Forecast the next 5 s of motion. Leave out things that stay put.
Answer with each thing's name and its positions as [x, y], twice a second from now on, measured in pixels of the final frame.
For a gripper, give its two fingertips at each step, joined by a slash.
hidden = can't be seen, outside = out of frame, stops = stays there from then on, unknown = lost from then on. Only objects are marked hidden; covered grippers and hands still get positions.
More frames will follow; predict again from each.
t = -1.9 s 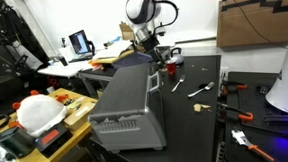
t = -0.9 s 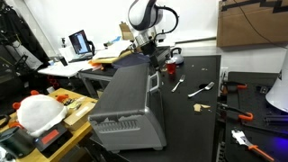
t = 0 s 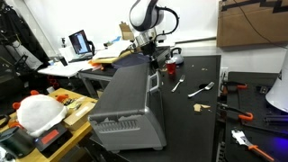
gripper: [158, 73]/[159, 74] [159, 74]/[159, 74] [158, 73]/[159, 74] [158, 73]/[158, 74] [156, 73]/[157, 74] [156, 73]/[157, 74] [156, 73]/[156, 74] [155, 72]/[156, 73] [154, 71]/[155, 73] [155, 65]/[158, 73] [157, 47]/[160, 57]

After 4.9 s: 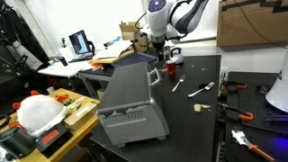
gripper: [157, 50]/[160, 61] [156, 46]/[157, 56] [152, 47]/[150, 56] [149, 46]/[145, 54] [149, 50]/[143, 55] [142, 56]/[139, 57] [127, 64]/[126, 64] [128, 62]/[128, 62] [134, 66]/[134, 66] [139, 63]/[139, 63] [142, 61]/[141, 61]

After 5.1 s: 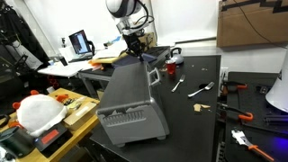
gripper: [142, 61]/[142, 62] [142, 58]/[142, 58] [137, 59]/[137, 59] [138, 67]/[138, 67] [140, 66]/[140, 67] [145, 66]/[145, 66] [148, 67]/[148, 67] [148, 65]/[147, 65] [148, 56]/[148, 56] [150, 46]/[148, 48] [151, 35]/[149, 38]

